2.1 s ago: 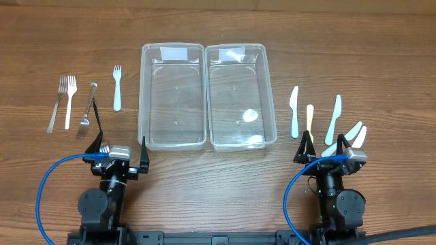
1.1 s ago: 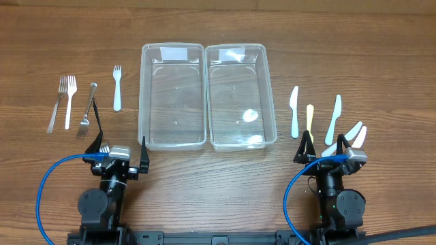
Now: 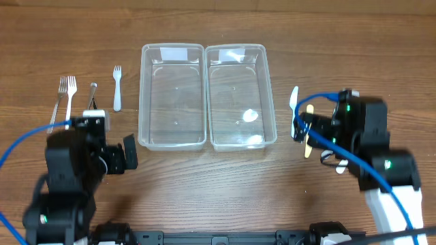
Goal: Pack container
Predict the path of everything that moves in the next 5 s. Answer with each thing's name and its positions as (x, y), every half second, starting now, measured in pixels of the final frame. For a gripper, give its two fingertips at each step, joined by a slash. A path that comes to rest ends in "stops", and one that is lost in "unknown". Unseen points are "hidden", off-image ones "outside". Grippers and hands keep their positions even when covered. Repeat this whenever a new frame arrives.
robot's right gripper: (296, 120)/(330, 127) (312, 109)/(343, 120) (302, 112)/(331, 118) (298, 110)/(326, 115) (304, 111)/(323, 115) (311, 114)/(316, 114) (320, 88)/(321, 88) (295, 61)/(298, 61) (303, 103)/(318, 106) (296, 110)/(313, 111) (298, 110)/(308, 111)

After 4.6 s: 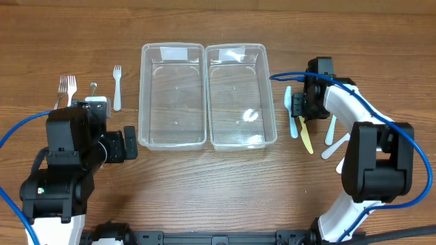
yellow plastic knife: (304, 127) (303, 127) (303, 128) (284, 91) (253, 108) (247, 114) stops
light blue plastic knife: (291, 112) (290, 112) (290, 112) (290, 112) (290, 112) (290, 112) (290, 112) (290, 112) (292, 111) (294, 111) (284, 99)
robot's right gripper: (295, 112)/(312, 112) (299, 111)/(307, 111) (300, 110)/(306, 111) (299, 57)/(305, 58) (238, 92)/(243, 91) (264, 46)/(299, 46) (300, 115)/(332, 119) (284, 125)/(314, 124) (284, 130)/(310, 130) (294, 130)/(302, 129) (295, 129)/(300, 129)

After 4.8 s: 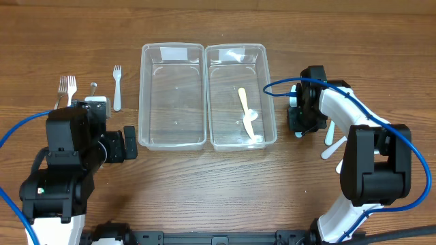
light blue plastic knife: (296, 111) (266, 82) (237, 53) (230, 96) stops
robot's right gripper: (295, 130)/(301, 129) (297, 124)/(302, 125) (242, 83)/(248, 82) (231, 109)/(249, 105) (328, 56)/(364, 66) (319, 117)/(348, 131) (313, 124)/(341, 136) (314, 128)/(335, 137) (320, 131)/(328, 135) stops

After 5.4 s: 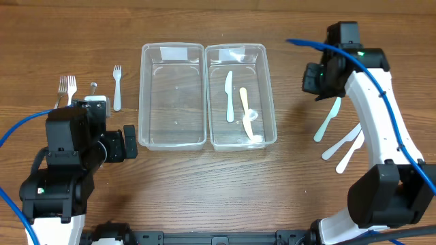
pale green plastic knife: (328, 119) (328, 119) (328, 119) (328, 119) (328, 119) (328, 117) (328, 108) hidden (234, 101) stops
robot's right gripper: (312, 87)/(312, 88) (310, 112)/(331, 125) (309, 119)/(331, 133) (314, 126)/(335, 139) (313, 130)/(327, 140) (317, 134)/(322, 137) (308, 97)/(314, 99) (240, 110)/(246, 109) (251, 82)/(273, 83) (324, 100)/(349, 127) (317, 133)/(337, 158)

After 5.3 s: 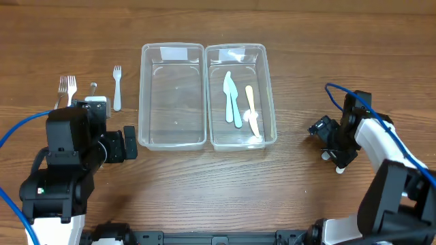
grey-blue plastic knife: (343, 140) (342, 139) (341, 137) (335, 117) (329, 99) hidden (243, 98) stops
robot's right gripper: (313, 136)/(334, 159) (317, 142)/(331, 157) (323, 146)/(327, 151) (323, 146)/(326, 150) (271, 83)/(276, 84) (238, 116)/(250, 116) (299, 76)/(325, 91) (350, 120)/(372, 148) (328, 152)/(349, 178) (331, 155)/(352, 181) (329, 156)/(348, 182)

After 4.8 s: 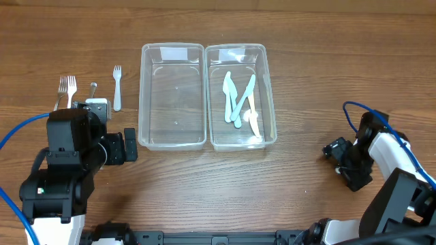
light blue plastic knife: (228, 97) (228, 97) (228, 97) (228, 97) (228, 97) (231, 97) (239, 97) stops
grey-blue plastic knife: (243, 98) (243, 98) (243, 98) (243, 98) (243, 98) (240, 98) (230, 97) (227, 97) stops
white plastic knife: (352, 150) (352, 150) (352, 150) (352, 149) (352, 149) hidden (229, 103) stops
robot's left gripper: (92, 135)/(132, 134) (92, 135)/(132, 134) (92, 135)/(132, 134) (92, 135)/(132, 134) (92, 135)/(132, 134) (92, 135)/(132, 134) (92, 135)/(132, 134) (73, 117)/(119, 115) (83, 76)/(122, 73) (94, 86)/(126, 83) (104, 99)/(131, 96)
robot's right gripper: (328, 158)/(348, 184) (332, 160)/(345, 178) (336, 161)/(343, 170) (338, 162)/(342, 167) (340, 152)/(343, 156) (262, 90)/(268, 90) (228, 120)/(248, 116) (322, 58)/(361, 75) (335, 117)/(369, 137) (321, 132)/(353, 149) (321, 132)/(353, 149)

